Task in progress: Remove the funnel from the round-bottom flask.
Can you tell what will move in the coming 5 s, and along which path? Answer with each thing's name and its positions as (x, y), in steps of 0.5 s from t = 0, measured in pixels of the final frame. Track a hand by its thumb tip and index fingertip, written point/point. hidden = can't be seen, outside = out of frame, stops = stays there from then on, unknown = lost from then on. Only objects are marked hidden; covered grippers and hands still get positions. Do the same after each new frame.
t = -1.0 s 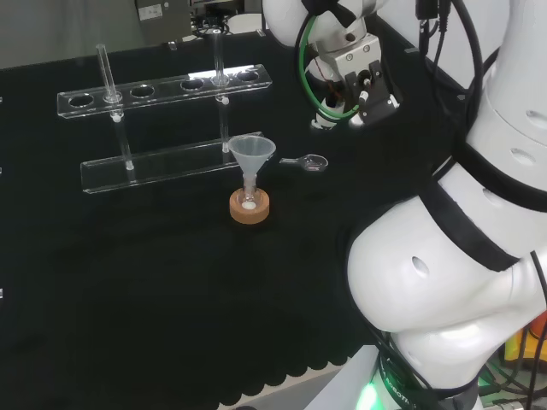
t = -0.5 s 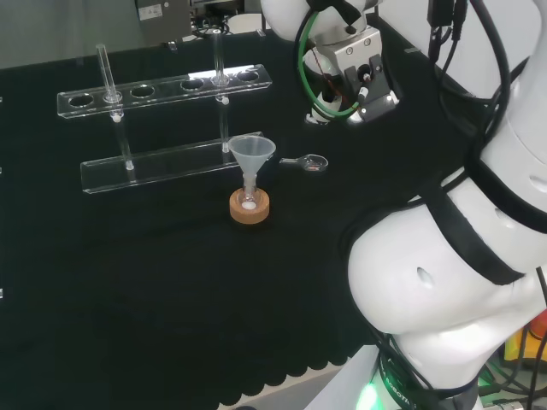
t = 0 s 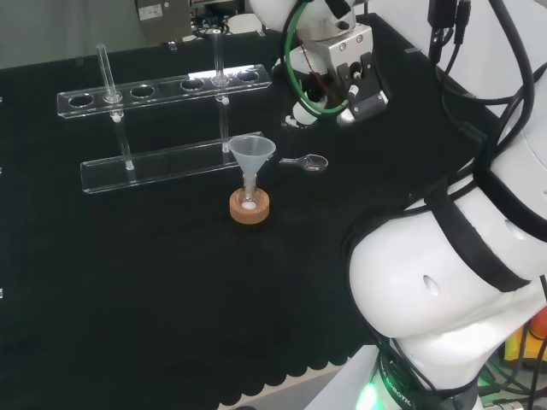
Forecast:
translucent plastic funnel: (251, 158) (251, 158) (251, 158) (251, 158) (251, 158) (251, 158) (251, 158) (251, 158) (251, 158) (250, 150) (249, 132)
white and black robot hand: (286, 125)/(276, 73) (269, 135)/(255, 82) (253, 143)/(240, 93) (245, 152)/(231, 104) (247, 159)/(230, 114) (249, 165)/(229, 124) (251, 171)/(228, 132) (253, 171)/(229, 135) (255, 171)/(231, 138) (255, 163)/(231, 131) (255, 145)/(231, 112)

